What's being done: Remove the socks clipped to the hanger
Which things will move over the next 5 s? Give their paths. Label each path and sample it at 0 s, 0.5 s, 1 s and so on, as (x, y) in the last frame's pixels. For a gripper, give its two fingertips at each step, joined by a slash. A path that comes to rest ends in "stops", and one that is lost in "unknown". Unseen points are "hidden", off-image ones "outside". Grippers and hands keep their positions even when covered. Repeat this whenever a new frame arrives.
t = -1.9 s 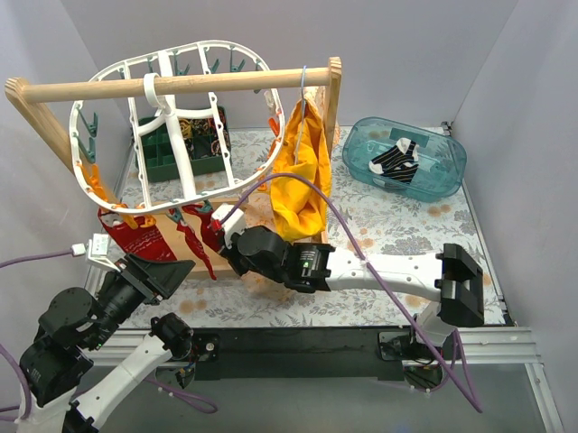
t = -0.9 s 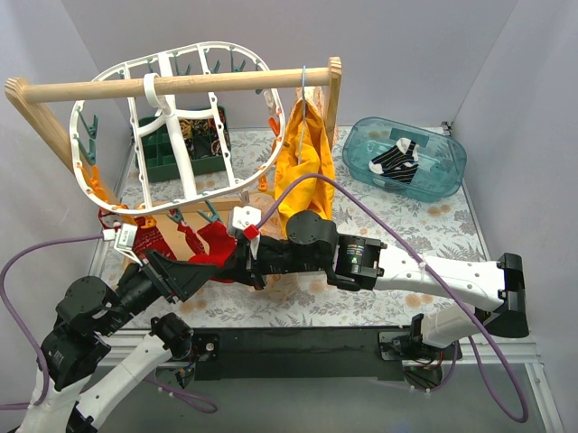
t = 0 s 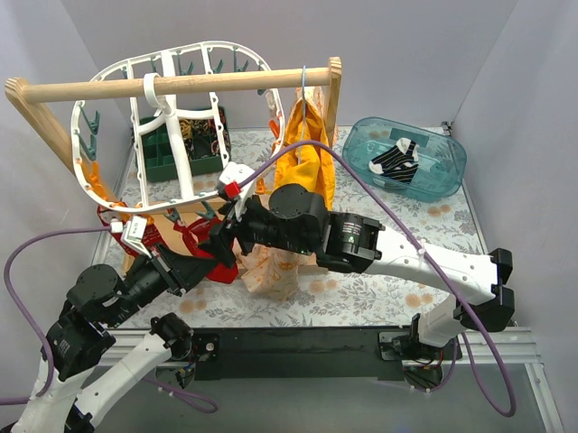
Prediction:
plain red sock: (210, 250) (213, 253) (217, 262) (218, 267) (217, 268) (220, 266) (225, 266) (229, 272) (237, 274) (252, 197) (388, 130)
red sock with white pattern: (192, 246) (193, 246) (192, 246) (193, 244) (202, 242) (209, 241) (209, 242) stops
red sock with white pattern: (142, 238) (146, 239) (141, 239) (140, 239) (149, 242) (155, 245) (153, 244) (150, 244) stops
red sock with cartoon face: (121, 233) (124, 233) (120, 233) (120, 233) (127, 238) (132, 243) (131, 242) (128, 242) stops
robot's left gripper: (216, 260)/(216, 260) (216, 262)/(216, 262) (216, 262)/(216, 262) (215, 265)/(215, 265) (214, 263)/(214, 263) (217, 262)/(217, 262) (222, 265)/(222, 265) (227, 271)/(227, 272) (215, 258)/(221, 263) stops
robot's right gripper: (197, 245)/(217, 212) (187, 225)/(209, 201) (198, 211)/(203, 206) (200, 209)/(205, 204) (199, 237)/(222, 208) (225, 261)/(244, 223) (224, 295)/(231, 255) (220, 285)/(223, 265) (225, 277)/(225, 276) (240, 200)/(240, 199) (383, 128)/(384, 128)

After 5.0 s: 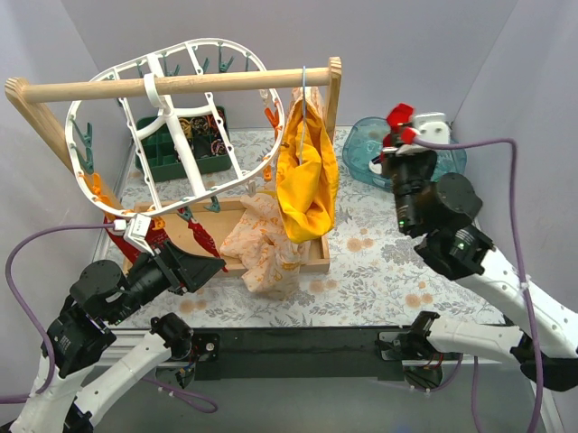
plain red sock: (397, 126) hidden (403, 173) (404, 175) (404, 175) hidden hidden (404, 175) stops
robot's left gripper: (212, 260)/(222, 260) (214, 260)/(225, 259) (214, 261)/(225, 260) (214, 262)/(225, 261) (210, 263)/(220, 262) (198, 260)/(206, 258) (190, 257)/(197, 253) (174, 259)/(178, 255) (162, 263)/(167, 259) (161, 266)/(165, 262) (174, 268)/(181, 263)
robot's right gripper: (394, 127)/(395, 127) (408, 144)/(408, 144) (400, 167)/(400, 167) (391, 171)/(415, 174) (372, 165)/(405, 163) (343, 168)/(375, 154) (312, 215)/(320, 179) (215, 273)/(226, 231) (206, 269)/(223, 244) (202, 260)/(210, 251) (207, 255)/(207, 255)

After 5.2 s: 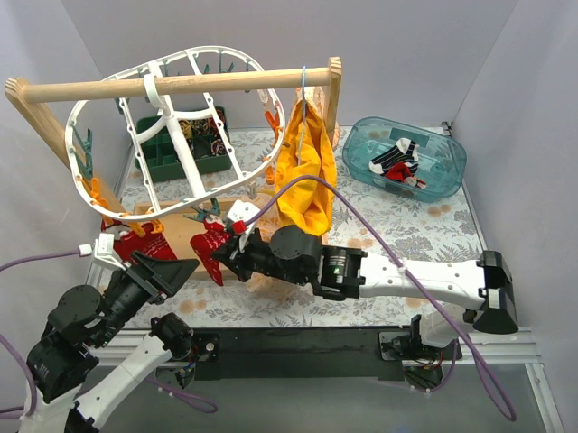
red sock with white pattern: (210, 252) (213, 262) (216, 265) (214, 262) (213, 259) (214, 262) (216, 264) (219, 270) (219, 275) (213, 274) (214, 274)
red sock with white pattern: (149, 247) (154, 249) (155, 249) (154, 249) (154, 249) (156, 248) (154, 247) (156, 249) (166, 253) (174, 257) (172, 256)
red sock with cartoon face: (125, 244) (128, 246) (130, 247) (129, 247) (129, 247) (131, 246) (129, 245) (134, 246) (145, 249) (152, 251) (152, 250)
robot's left gripper: (187, 265)/(196, 260) (204, 265)/(212, 267) (204, 264)/(211, 264) (207, 261)/(207, 261) (207, 258)/(207, 258) (207, 260)/(207, 260) (207, 261)/(207, 261) (209, 265)/(209, 265) stops
robot's right gripper: (210, 254)/(210, 254) (208, 276)/(208, 276) (210, 282)/(210, 282) (209, 287)/(209, 285) (203, 268)/(218, 239) (179, 239)/(199, 212) (186, 219)/(190, 214) (181, 231)/(198, 211) (199, 261)/(220, 225) (215, 308)/(223, 269) (204, 302)/(214, 263)

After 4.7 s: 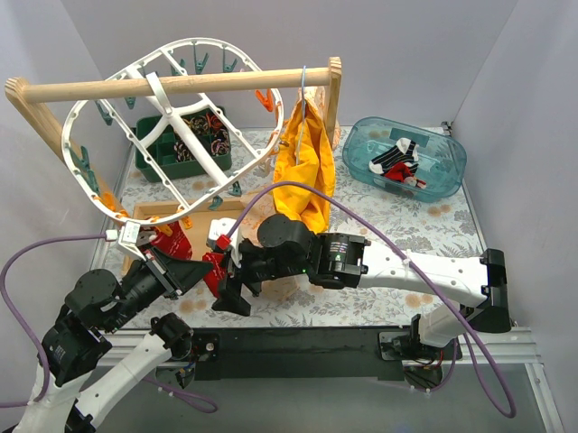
red sock with white pattern: (216, 275) (213, 272) (223, 267) (262, 197) (376, 130) (419, 140) (425, 162) hidden hidden (426, 173) (426, 173)
red sock with white pattern: (170, 253) (174, 258) (169, 251) (168, 251) (170, 251) (171, 249) (172, 250) (170, 252) (162, 256) (146, 259) (154, 256)
red sock with cartoon face: (152, 250) (152, 251) (150, 249) (147, 249) (149, 249) (151, 248) (152, 249) (149, 249) (139, 251) (120, 256) (126, 253)
white oval clip hanger: (172, 131) (174, 131) (174, 131) (173, 131) (172, 132) (174, 130) (174, 130) (174, 131) (168, 133) (152, 139) (154, 136)
wooden clothes rack: (173, 168) (173, 168) (173, 168) (173, 168) (173, 168) (173, 168) (173, 168) (173, 168) (170, 169) (156, 175) (156, 175)
yellow garment: (303, 172) (303, 172) (303, 172) (303, 172) (303, 172) (303, 172) (303, 172) (303, 172) (294, 175) (263, 185) (273, 187)
robot's left gripper: (211, 263)/(211, 263) (213, 261)/(213, 261) (207, 261)/(213, 258) (199, 261)/(207, 258) (202, 262)/(210, 258) (208, 263)/(216, 259) (209, 265)/(216, 261) (198, 266)/(205, 262) (182, 263)/(189, 257) (150, 266)/(154, 261) (118, 264)/(123, 253)
robot's right gripper: (211, 308)/(218, 268) (203, 292)/(213, 262) (215, 276)/(216, 276) (235, 223)/(235, 222) (374, 120)/(375, 120) (436, 136)/(437, 136) (408, 150)/(413, 150) (388, 157)/(419, 158) (325, 153)/(361, 141) (288, 200)/(320, 172) (269, 262)/(274, 215)

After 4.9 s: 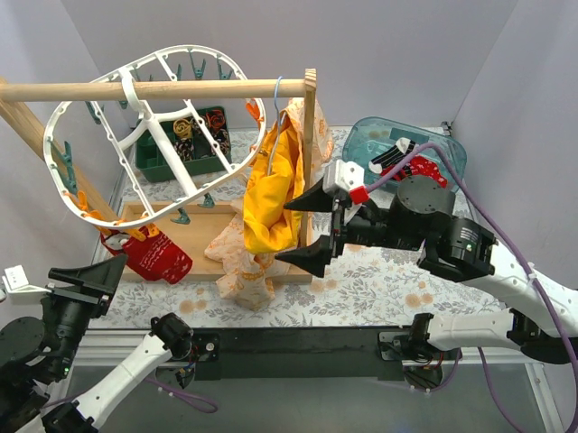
red sock with white pattern: (156, 255) (150, 256) (171, 252) (166, 265) (170, 277) (171, 279) (175, 276) (179, 275) (180, 275) (183, 275) (195, 269)
red sock with cartoon face: (129, 253) (116, 254) (121, 254) (116, 258) (113, 260) (125, 259) (123, 262) (136, 267) (131, 265) (134, 263) (137, 260)
white oval clip hanger: (154, 136) (154, 138) (151, 142) (148, 147) (149, 147) (151, 145) (151, 141) (153, 139) (150, 143) (155, 143) (163, 140)
robot's left gripper: (119, 265)/(123, 255) (139, 251)/(146, 244) (163, 241)/(163, 241) (166, 253)/(166, 253) (158, 261)/(158, 261) (128, 264)/(129, 258) (121, 231)/(127, 223) (126, 229)/(132, 223) (124, 244)/(130, 239) (139, 233)/(143, 231) (141, 232)/(143, 230)
robot's right gripper: (274, 254)/(282, 208) (254, 293)/(247, 240) (206, 297)/(205, 252) (161, 295)/(176, 251) (167, 281)/(177, 261) (173, 282)/(173, 281) (173, 283)/(173, 283) (174, 283)/(175, 282) (177, 283)/(177, 283) (178, 286)/(178, 285) (192, 276)/(193, 275)

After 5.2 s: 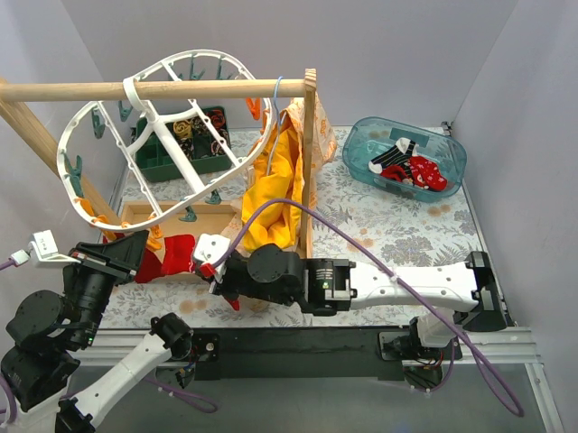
red sock with white pattern: (201, 266) (253, 227) (337, 184) (383, 166) (406, 155) (412, 167) stops
red sock with cartoon face: (136, 259) (140, 263) (140, 259) (144, 260) (159, 265) (158, 263) (165, 264) (160, 264) stops
white oval clip hanger: (164, 140) (165, 140) (165, 139) (167, 137) (171, 134) stops
robot's left gripper: (141, 232)/(143, 230) (142, 232)/(144, 231) (148, 231)/(150, 230) (153, 231)/(155, 230) (164, 231)/(166, 229) (171, 230)/(173, 228) stops
robot's right gripper: (194, 271)/(195, 271) (235, 218)/(236, 218) (367, 162)/(367, 162) (397, 166)/(397, 166) (407, 133)/(407, 133) (397, 144)/(422, 156) (379, 152)/(410, 156) (370, 135)/(408, 133) (314, 212)/(303, 170) (199, 314)/(189, 263) (179, 286)/(202, 249)

